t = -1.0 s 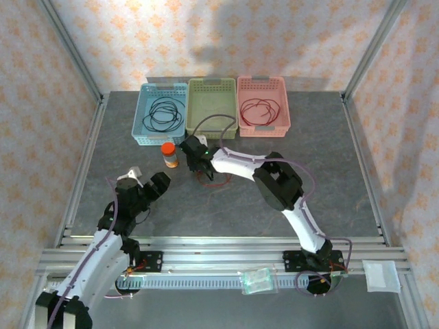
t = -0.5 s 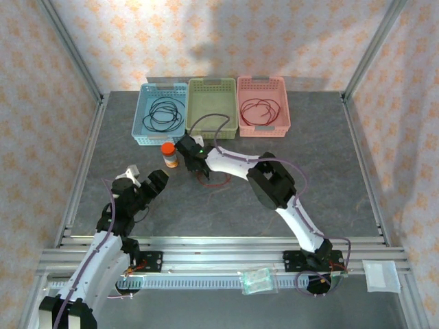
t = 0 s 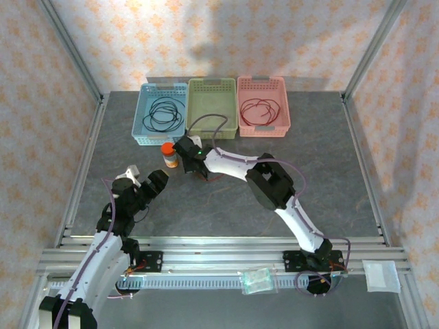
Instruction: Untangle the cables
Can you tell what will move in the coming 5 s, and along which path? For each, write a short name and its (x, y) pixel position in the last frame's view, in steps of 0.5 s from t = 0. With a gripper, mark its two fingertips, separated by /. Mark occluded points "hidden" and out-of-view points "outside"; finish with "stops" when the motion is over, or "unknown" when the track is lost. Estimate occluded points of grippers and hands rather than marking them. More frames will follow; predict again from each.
small red cable loop: (210, 172) (223, 179) (235, 180) (244, 174) (253, 168) (257, 154) (260, 135) (259, 115) (259, 112) (259, 110) (256, 107)
robot's left gripper: (156, 184)/(166, 173) (159, 185)/(171, 175) (176, 185)/(189, 177) (201, 175)/(215, 170) (214, 161)/(229, 158) (222, 140)/(238, 138) (216, 118)/(233, 115) (224, 103)/(242, 100) (227, 101)/(245, 98) (223, 111)/(241, 107) (218, 120)/(237, 116)
robot's right gripper: (196, 162)/(196, 162) (207, 169)/(207, 169) (223, 169)/(223, 169) (235, 160)/(235, 160) (256, 145)/(256, 145) (263, 120)/(263, 120) (266, 95)/(266, 95) (268, 65)/(268, 65) (264, 58)/(264, 58) (260, 82)/(263, 83) (251, 81)/(269, 88)

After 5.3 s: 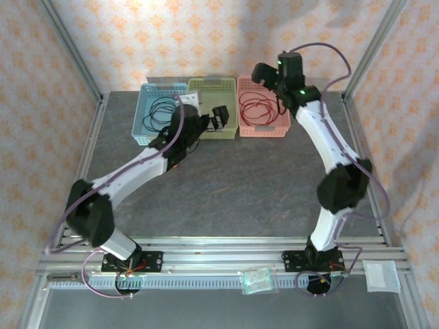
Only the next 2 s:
robot's left gripper: (200, 111)/(223, 108) (150, 142)/(175, 137) (114, 167)/(138, 155) (107, 176)/(132, 164) (115, 165)/(140, 157)
robot's right gripper: (259, 72)/(281, 82) (283, 110)/(307, 120) (295, 143)/(318, 154) (297, 146)/(321, 155) (301, 149)/(325, 156)

